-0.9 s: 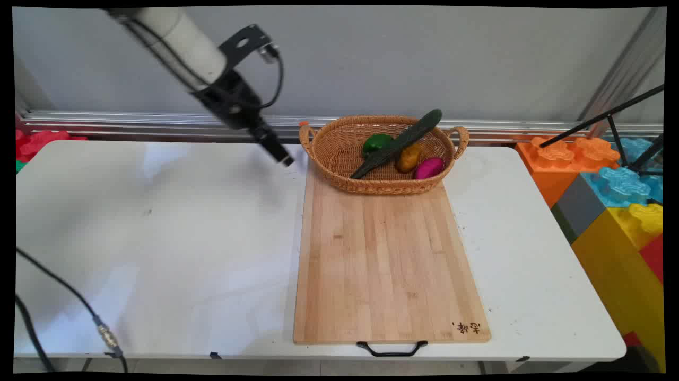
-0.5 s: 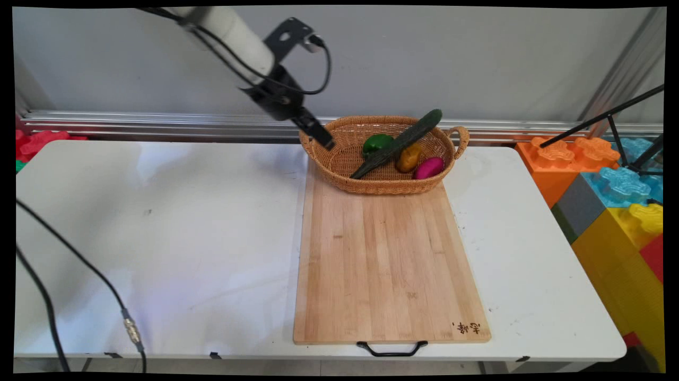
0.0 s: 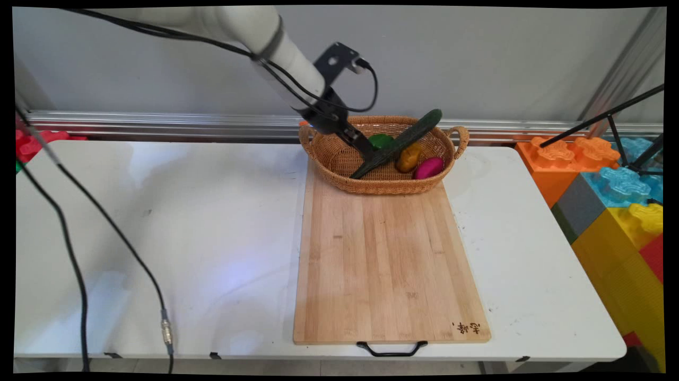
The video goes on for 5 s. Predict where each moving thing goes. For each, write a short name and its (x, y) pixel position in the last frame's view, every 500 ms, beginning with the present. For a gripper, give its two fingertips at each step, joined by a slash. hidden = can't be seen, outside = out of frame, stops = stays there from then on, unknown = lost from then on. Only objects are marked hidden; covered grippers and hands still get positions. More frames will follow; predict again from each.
long green cucumber: (398, 144) (398, 144) (396, 142) (393, 138) (404, 131) (428, 121) (440, 130) (433, 169) (406, 195) (384, 213) (378, 223)
black robot gripper: (375, 160)/(370, 149) (380, 164)/(373, 153) (382, 165)/(373, 153) (378, 159)/(371, 148) (382, 153)/(376, 142) (394, 147)/(389, 134) (397, 157)/(392, 142) (385, 191)/(381, 174) (362, 211)/(359, 195) (343, 225)/(341, 210) (337, 235)/(336, 219)

